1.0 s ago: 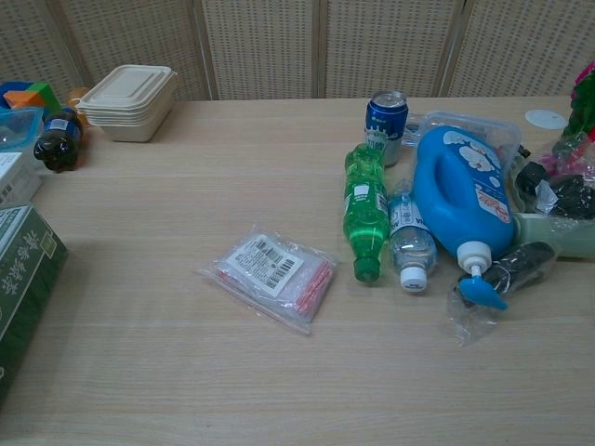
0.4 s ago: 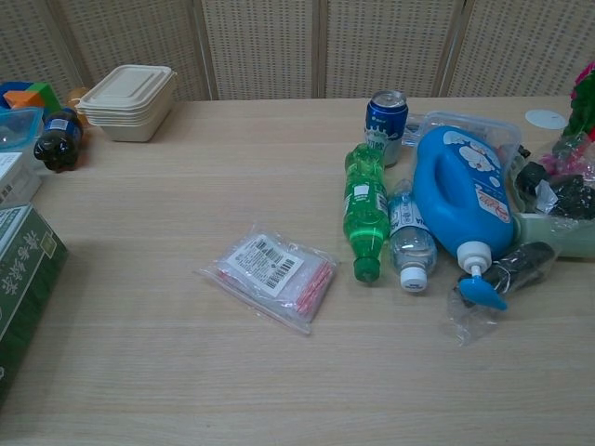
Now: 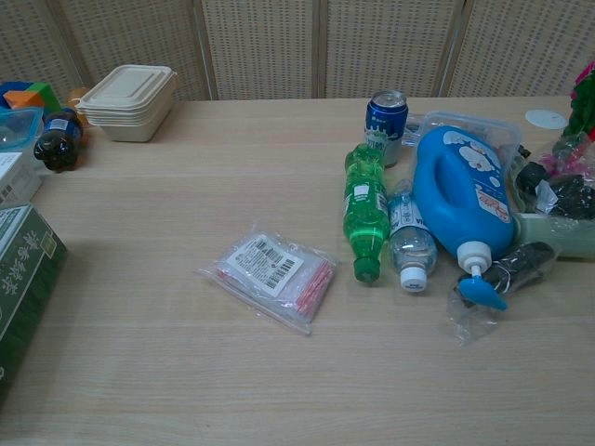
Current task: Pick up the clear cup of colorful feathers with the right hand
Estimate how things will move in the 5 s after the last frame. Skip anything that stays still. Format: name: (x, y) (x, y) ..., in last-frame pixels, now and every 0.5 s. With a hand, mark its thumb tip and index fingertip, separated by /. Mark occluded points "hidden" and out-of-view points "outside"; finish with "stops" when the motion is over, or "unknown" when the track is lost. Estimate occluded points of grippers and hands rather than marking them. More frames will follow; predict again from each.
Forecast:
colorful feather shuttlecock: (589, 110) (589, 110) (589, 110) (589, 110) (589, 110) (587, 111) (569, 111) (552, 107) (569, 117) (576, 97) (574, 43)
clear plastic bag with black items: (560, 183) (560, 183) (560, 183) (560, 183) (560, 183) (560, 183) (560, 183) (560, 183) (578, 192) (590, 190) (588, 178)
right robot hand: outside outside outside outside outside (588, 118)/(593, 79) (547, 132)/(581, 86) (524, 129)/(554, 77) (534, 113)/(555, 99) (534, 97)/(562, 82) (531, 44)/(562, 24)

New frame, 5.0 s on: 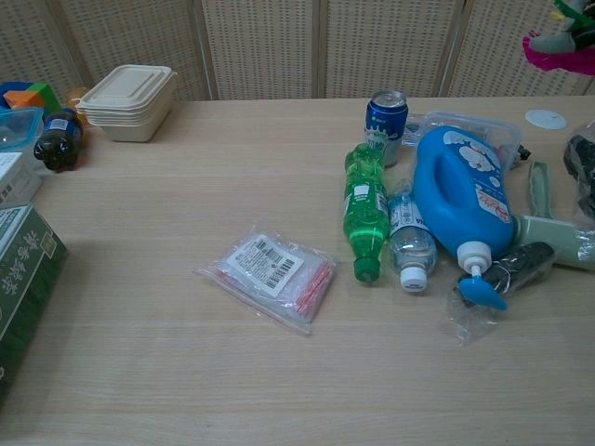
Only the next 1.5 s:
colorful feather shuttlecock: (574, 43) (567, 3) hidden (593, 19)
clear plastic bag with black items: (588, 178) (575, 177) (563, 165) (571, 194)

